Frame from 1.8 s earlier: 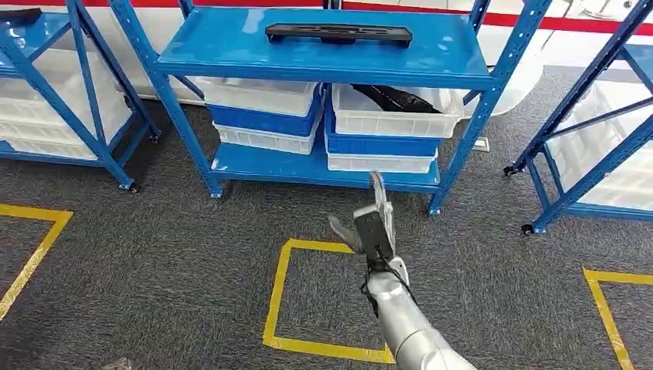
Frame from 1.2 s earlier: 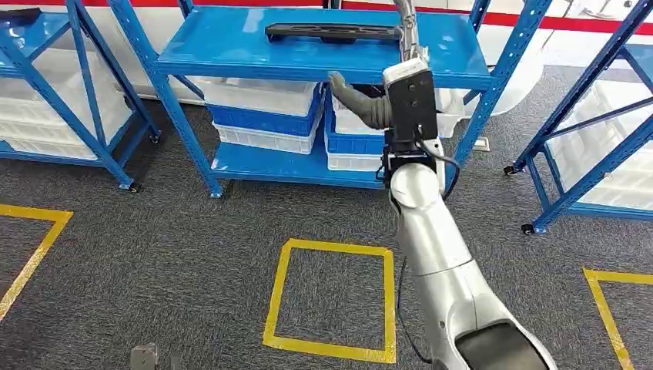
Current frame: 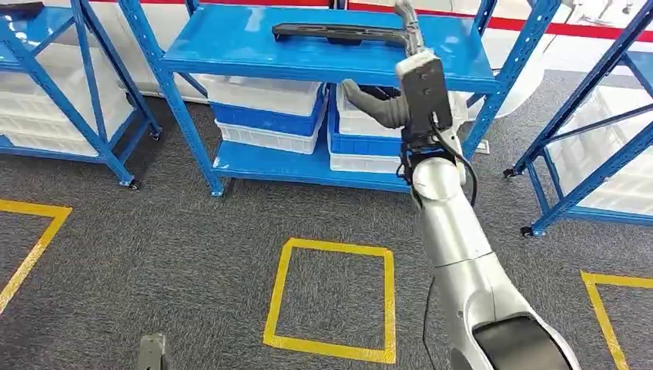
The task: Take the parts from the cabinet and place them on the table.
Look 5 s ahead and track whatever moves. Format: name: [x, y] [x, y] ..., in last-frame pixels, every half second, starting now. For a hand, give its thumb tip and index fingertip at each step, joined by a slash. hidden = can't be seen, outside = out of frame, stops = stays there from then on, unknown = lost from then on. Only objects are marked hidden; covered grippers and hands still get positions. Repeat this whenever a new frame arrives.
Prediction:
black license plate holder: [345, 35] [330, 33] [333, 47] [325, 60] [321, 72] [331, 88] [330, 110] [342, 131] [346, 148] [349, 162] [347, 163]
right robot hand: [345, 82]/[399, 5] [386, 114]/[438, 48] [384, 118]/[436, 53] [379, 121]/[429, 56] [372, 125]/[420, 60] [367, 129]/[415, 65] [362, 129]/[410, 66] [357, 126]/[404, 64] [350, 120]/[397, 54] [336, 112]/[382, 43] [282, 152]/[310, 74]
left robot hand: [170, 362]/[159, 342] [193, 345]/[178, 323] [189, 345]/[174, 322] [184, 349]/[168, 324] [180, 353]/[162, 328] [182, 352]/[163, 327] [183, 353]/[164, 328] [182, 353]/[163, 327] outside outside outside

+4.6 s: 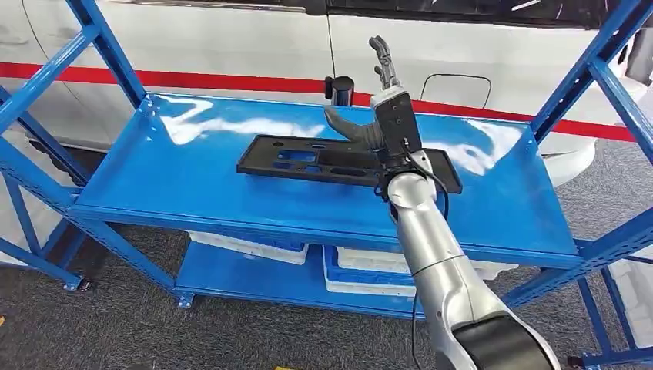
black license plate holder: [349, 162] [346, 163] [345, 163] [345, 162] [345, 160] [346, 158] [346, 158] [348, 159] [357, 162] [365, 163] [348, 131]
right robot hand: [328, 110]/[372, 40] [271, 163]/[294, 82] [251, 191]/[261, 109] [288, 182]/[297, 114] [324, 174]/[333, 120] [327, 172]/[335, 123] [329, 172]/[335, 129] [333, 171]/[340, 133] [343, 170]/[349, 144] [350, 168]/[355, 148] [346, 122]/[348, 104]

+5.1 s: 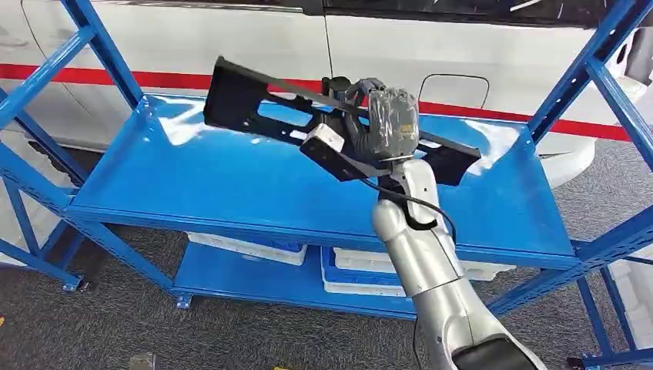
black license plate holder: [343, 123] [329, 88] [316, 95] [304, 102] [314, 92] [324, 88] [329, 93] [337, 100] [354, 110] [375, 121] [373, 123]
right robot hand: [345, 110]/[346, 94] [369, 76]/[367, 45] [353, 80]/[353, 51] [337, 84]/[338, 57] [347, 84]/[350, 58] [357, 80]/[359, 54] [363, 83]/[366, 57] [372, 88]/[375, 64] [390, 100]/[393, 77] [410, 110]/[415, 87] [408, 112]/[412, 90]
left robot hand: outside outside outside outside outside outside outside outside [172, 354]/[146, 331] [177, 344]/[149, 320] [179, 341]/[150, 317]

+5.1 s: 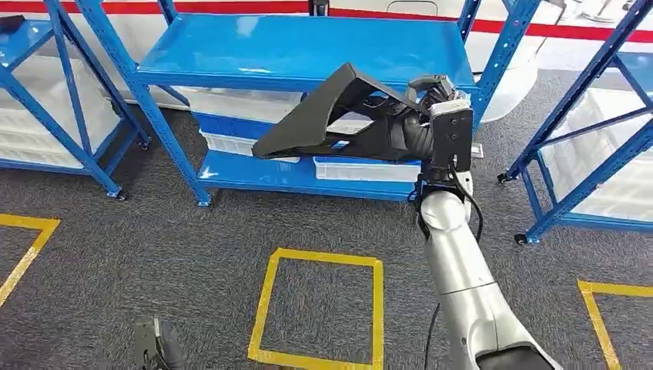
black license plate holder: [371, 123] [375, 127] [378, 132] [389, 136] [393, 137] [387, 136] [375, 132] [372, 136] [368, 137] [362, 136] [356, 136]
right robot hand: [406, 112]/[410, 90] [407, 119]/[411, 96] [408, 125]/[413, 103] [417, 130]/[422, 107] [421, 130]/[426, 107] [416, 127]/[422, 105] [406, 123]/[412, 101] [405, 126]/[411, 103] [402, 127]/[408, 104] [398, 127]/[403, 104] [394, 127]/[399, 103]
left robot hand: [180, 341]/[150, 317] [177, 341]/[148, 322] [175, 340]/[147, 326] [173, 337]/[145, 326] [172, 337]/[143, 326] [171, 338]/[142, 328] [169, 342]/[140, 333] [168, 337]/[141, 329] outside outside outside
human hand: outside outside outside outside outside outside [5, 153]/[20, 160] [42, 123]/[57, 133] [84, 105]/[98, 116] [124, 92]/[137, 103] [165, 79]/[176, 90]

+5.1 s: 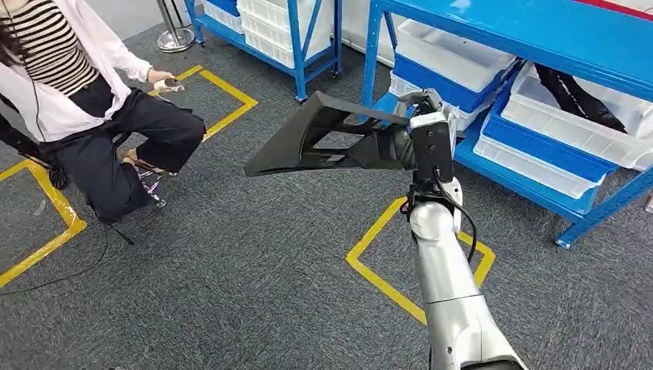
black license plate holder: [355, 136] [351, 118] [355, 85] [361, 47] [367, 10] [400, 31] [416, 44] [405, 48] [393, 39] [378, 29] [365, 23]
right robot hand: [393, 127]/[398, 103] [390, 106]/[395, 83] [394, 73]/[399, 56] [398, 36]/[403, 28] [403, 0]/[408, 0] [420, 10]/[426, 0] [427, 17]/[433, 0] [416, 20]/[422, 0] [405, 8]/[410, 0] [391, 1]/[395, 0] [378, 0]/[381, 0]
left robot hand: outside outside outside outside outside outside [166, 349]/[141, 340] [163, 349]/[138, 340] [157, 354]/[132, 348] [151, 357]/[127, 350] [148, 356]/[124, 351]
human hand: [173, 77]/[184, 88] [226, 63]/[235, 75] [265, 60]/[273, 71] [301, 59]/[309, 69] [337, 58]/[345, 67] outside outside outside [550, 105]/[544, 120] [593, 129]/[586, 144] outside

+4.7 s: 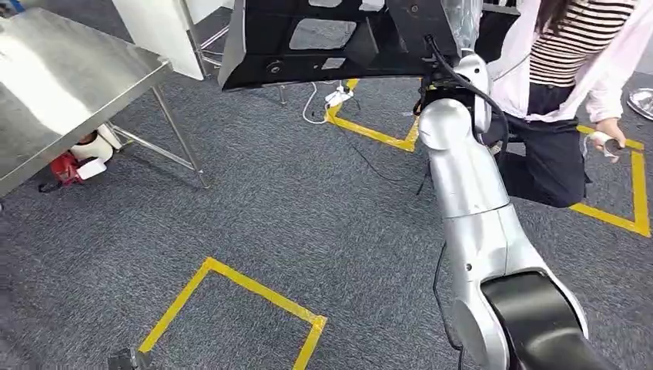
black license plate holder: [372, 26] [360, 22] [359, 17] [362, 20] [366, 24] [374, 25] [383, 26] [395, 23] [400, 23] [404, 29] [411, 41]
right robot hand: [386, 0]/[390, 0] [373, 0]/[376, 0] [372, 0]/[375, 0] [373, 0]/[376, 0] [376, 0]/[381, 0] [384, 0]/[390, 0] [393, 0]/[400, 0] [407, 0]/[414, 0] [411, 0]/[418, 0] [417, 2]/[426, 0] [425, 12]/[436, 0]
left robot hand: [149, 356]/[124, 350] [148, 356]/[123, 352] [148, 354]/[124, 348] [147, 356]/[123, 349] [147, 357]/[123, 350] [150, 355]/[125, 348] [153, 353]/[127, 345] [157, 349]/[132, 341] [158, 349]/[133, 340] [161, 345]/[136, 335] [166, 348]/[141, 339]

